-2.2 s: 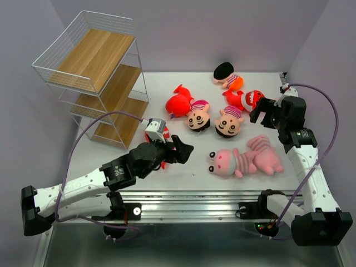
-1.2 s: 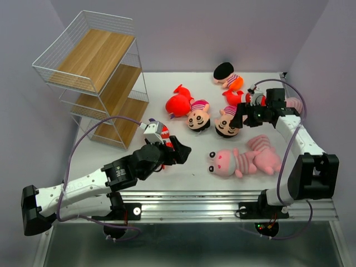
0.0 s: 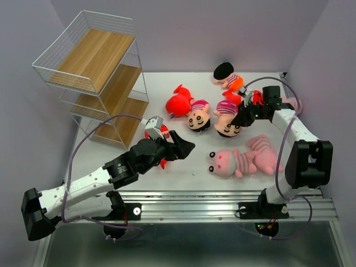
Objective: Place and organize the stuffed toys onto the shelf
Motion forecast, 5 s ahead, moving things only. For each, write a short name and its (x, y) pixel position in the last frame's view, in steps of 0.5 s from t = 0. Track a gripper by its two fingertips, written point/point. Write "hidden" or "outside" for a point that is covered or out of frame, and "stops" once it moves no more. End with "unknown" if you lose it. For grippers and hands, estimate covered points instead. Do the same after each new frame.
pink striped boy doll: (228, 119) (224, 136) (221, 146) (218, 148) (206, 143) (195, 135) (196, 124) stops
robot's left gripper: (179, 145)/(194, 144) (184, 131)/(198, 132) (199, 137)/(213, 141) (207, 143)/(211, 145) (201, 142)/(202, 142) (183, 133)/(184, 134) (188, 124)/(189, 124) (191, 124)/(192, 124) (185, 127)/(199, 127) (188, 132)/(202, 133) (196, 135)/(196, 135)
robot's right gripper: (232, 123)/(232, 122) (233, 138)/(232, 137) (228, 146)/(228, 144) (226, 149)/(225, 147) (222, 150)/(220, 139) (211, 132)/(217, 116) (201, 121)/(211, 119) (203, 122)/(203, 122) stops

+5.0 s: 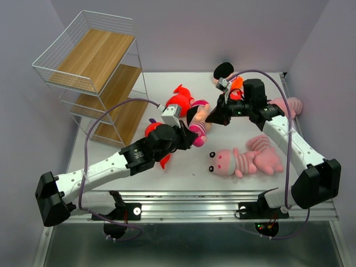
pink striped boy doll: (198, 124) (187, 117) (174, 103) (155, 103) (150, 101) (150, 99) (146, 100) (138, 99) (133, 98) (130, 99) (128, 99)
robot's left gripper: (196, 135)/(196, 135) (187, 128)/(187, 128) (181, 113)/(181, 113) (163, 113)/(164, 113) (156, 107)/(156, 107) (163, 110)/(164, 109) (156, 106)/(156, 106) (147, 103)/(147, 103) (144, 99)/(145, 99) (140, 105)/(140, 104) (138, 102)/(138, 102)
robot's right gripper: (204, 120)/(204, 120) (207, 116)/(218, 104) (223, 123)/(235, 115) (227, 133)/(238, 125) (227, 138)/(235, 129) stops

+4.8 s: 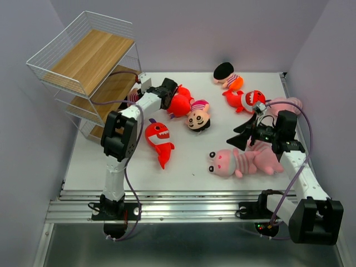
robot's left gripper: (139, 103)/(139, 103) (138, 101)/(139, 101) (136, 103)/(140, 100) (134, 105)/(143, 98) (133, 106)/(145, 97) (135, 106)/(148, 98) (139, 107)/(153, 99) (150, 107)/(166, 101) (173, 116)/(193, 115) (173, 141)/(191, 144) (168, 147)/(185, 150)
robot's right gripper: (226, 140)/(233, 130) (226, 140)/(233, 130) (226, 140)/(233, 130) (226, 140)/(233, 130) (226, 140)/(233, 130) (226, 140)/(233, 130) (226, 140)/(233, 130) (226, 140)/(233, 130) (227, 138)/(233, 126) (200, 122)/(211, 112) (198, 119)/(205, 115)

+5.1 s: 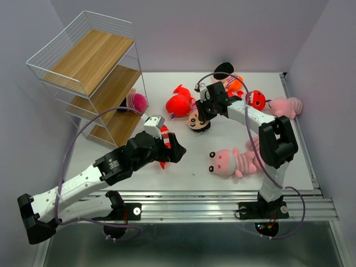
pink striped boy doll: (199, 116) (213, 103) (219, 106) (219, 121) (220, 126) (218, 131) (214, 136) (219, 141) (224, 141) (227, 132) (227, 113)
robot's left gripper: (168, 147)/(185, 150) (178, 138)/(195, 146) (191, 124)/(204, 143) (201, 118)/(212, 138) (214, 126)/(220, 144) (217, 138)/(217, 138) (208, 136)/(208, 136) (215, 144)/(215, 144) (217, 142)/(217, 142) (196, 120)/(209, 126) (208, 128)/(224, 139)
robot's right gripper: (200, 119)/(203, 117) (222, 97)/(223, 97) (224, 108)/(225, 108) (225, 124)/(225, 123) (223, 129)/(224, 129) (222, 136)/(228, 127) (231, 150)/(231, 126) (229, 158)/(227, 134) (226, 146)/(225, 136) (225, 128)/(226, 127) (228, 106)/(228, 105)

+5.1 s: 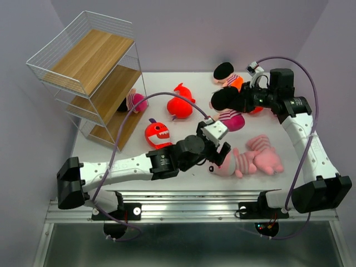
pink striped boy doll: (228, 108) (227, 113) (226, 115) (225, 117) (216, 121) (186, 126) (162, 119) (149, 115) (151, 115) (169, 118) (181, 119)
red shark plush: (160, 142) (160, 142) (160, 142) (160, 142) (160, 142) (160, 142) (160, 142) (160, 142) (161, 142) (167, 143) (173, 145)
robot's left gripper: (214, 134)/(229, 147) (222, 124)/(234, 141) (228, 122)/(238, 139) (232, 129)/(232, 129) (221, 134)/(221, 134) (195, 132)/(195, 132) (168, 118)/(168, 118) (157, 111)/(157, 111) (160, 116)/(160, 116) (176, 118)/(176, 118) (188, 119)/(188, 119)
robot's right gripper: (227, 106)/(228, 105) (226, 112)/(227, 112) (224, 114)/(225, 113) (224, 115)/(225, 115) (218, 118)/(229, 113) (218, 116)/(229, 109) (216, 130)/(225, 122) (214, 140)/(219, 130) (215, 146)/(218, 135) stops

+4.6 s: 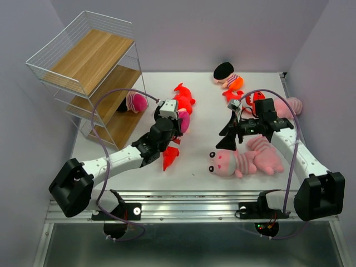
pink striped boy doll: (172, 118) (181, 119) (158, 113) (140, 109) (132, 109) (129, 109) (127, 110) (126, 111) (125, 112) (123, 113) (123, 115)
robot's left gripper: (181, 119)/(181, 119) (186, 115)/(186, 115) (164, 107)/(164, 107) (145, 106)/(145, 106) (135, 105)/(135, 105) (135, 105)/(135, 105) (135, 106)/(135, 106) (135, 107)/(135, 107) (134, 108)/(134, 108) (128, 107)/(128, 107) (129, 111)/(129, 111)

